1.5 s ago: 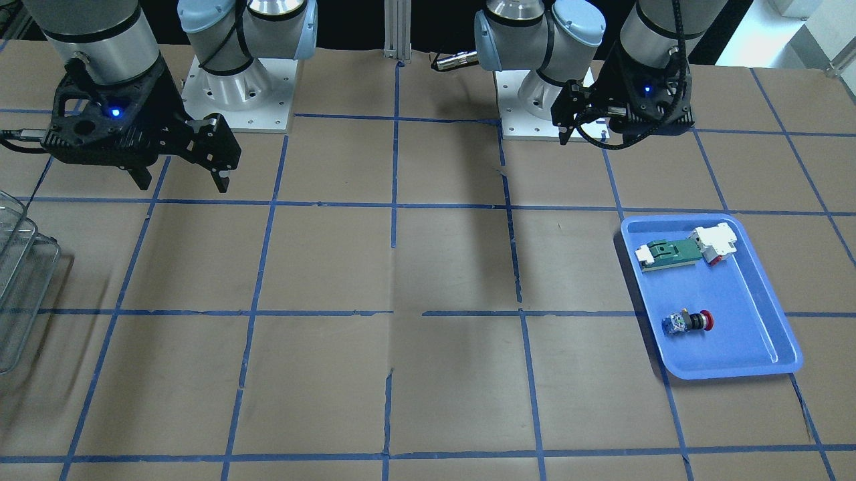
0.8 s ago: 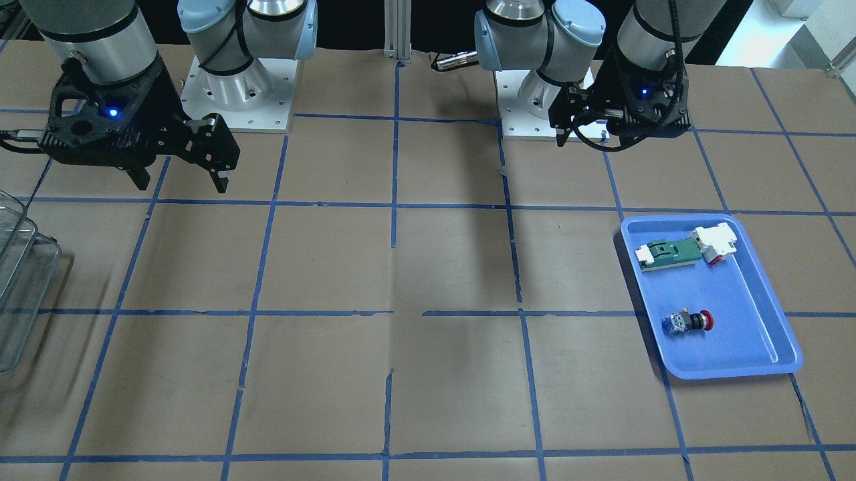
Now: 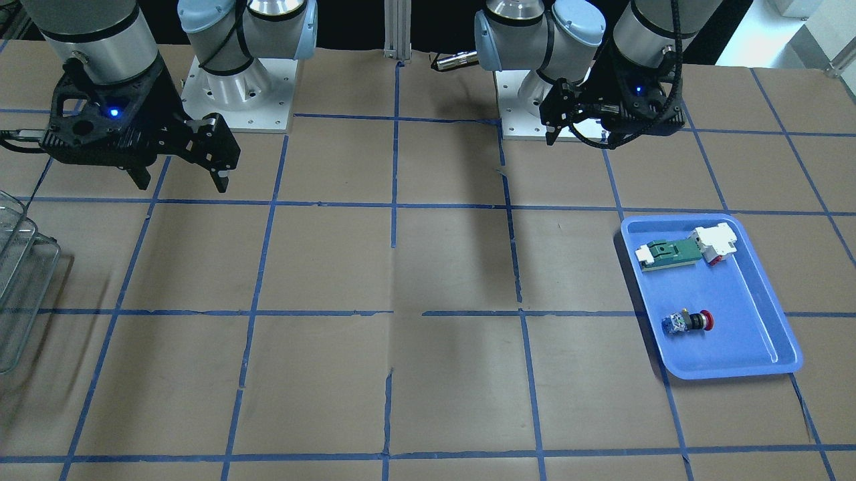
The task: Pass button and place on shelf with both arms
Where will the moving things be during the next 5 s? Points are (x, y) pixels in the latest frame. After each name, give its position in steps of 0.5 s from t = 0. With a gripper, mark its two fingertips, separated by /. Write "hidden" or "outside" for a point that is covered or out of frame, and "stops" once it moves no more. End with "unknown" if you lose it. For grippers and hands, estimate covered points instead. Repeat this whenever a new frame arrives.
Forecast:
robot's left gripper: (605, 145)/(549, 141) (621, 150)/(566, 150) (704, 181)/(658, 196) (752, 221)/(733, 255) (754, 258)/(755, 301) (729, 287)/(744, 331) (705, 296)/(723, 339) (697, 298)/(714, 341) (691, 299)/(708, 341) (688, 300)/(703, 341) (688, 312)/(695, 331)

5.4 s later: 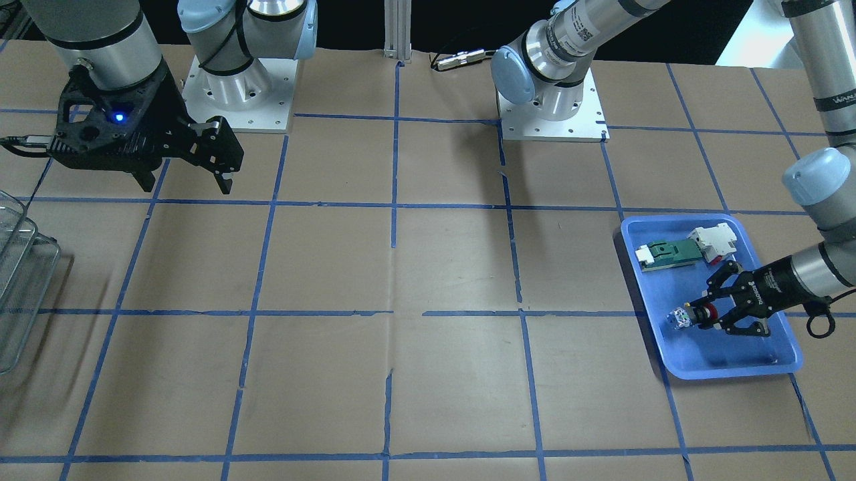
red-capped push button: (694, 315) (676, 309) (588, 293) (458, 269) (384, 247) (338, 227) (327, 220) (317, 214) stops
robot's left gripper: (691, 307)/(698, 326) (686, 301)/(693, 322) (604, 290)/(609, 314) (473, 262)/(474, 286) (391, 236)/(392, 261) (352, 218)/(352, 242) (336, 208)/(336, 232) (331, 204)/(331, 228) stops
robot's right gripper: (225, 188)/(154, 186) (225, 188)/(154, 187) (244, 180)/(173, 192) (255, 169)/(189, 203) (240, 162)/(190, 211) (226, 159)/(202, 213) (235, 156)/(229, 210) (250, 170)/(242, 227) (271, 174)/(264, 232) (287, 173)/(281, 230) (297, 176)/(294, 232)

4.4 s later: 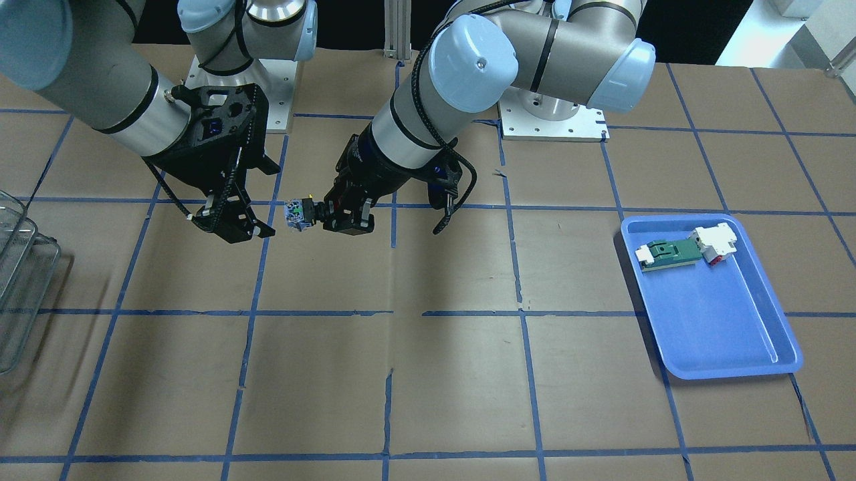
red-capped push button: (314, 212) (314, 211) (313, 209) (313, 207) (311, 203) (310, 202) (310, 202) (270, 217) hidden hidden hidden
robot's left gripper: (329, 204)/(329, 227) (329, 203)/(329, 227) (329, 202)/(328, 225) (328, 199)/(327, 223) (327, 197)/(326, 220) (325, 195)/(324, 219) (326, 175)/(323, 227) (344, 181)/(335, 230) (463, 229)/(441, 270) (588, 213)/(541, 234) (627, 154)/(571, 166)
robot's right gripper: (284, 173)/(278, 230) (293, 176)/(288, 232) (306, 181)/(304, 237) (307, 181)/(306, 236) (303, 193)/(303, 223) (303, 196)/(302, 220) (303, 196)/(302, 220) (279, 205)/(276, 230) (147, 234)/(138, 260) outside outside

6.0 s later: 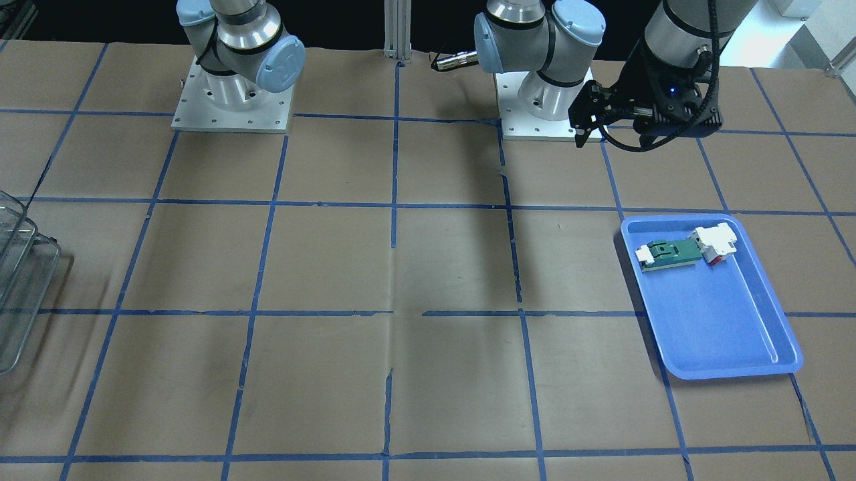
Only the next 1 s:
robot's right gripper: outside (140, 172)/(82, 219) (206, 174)/(131, 201)

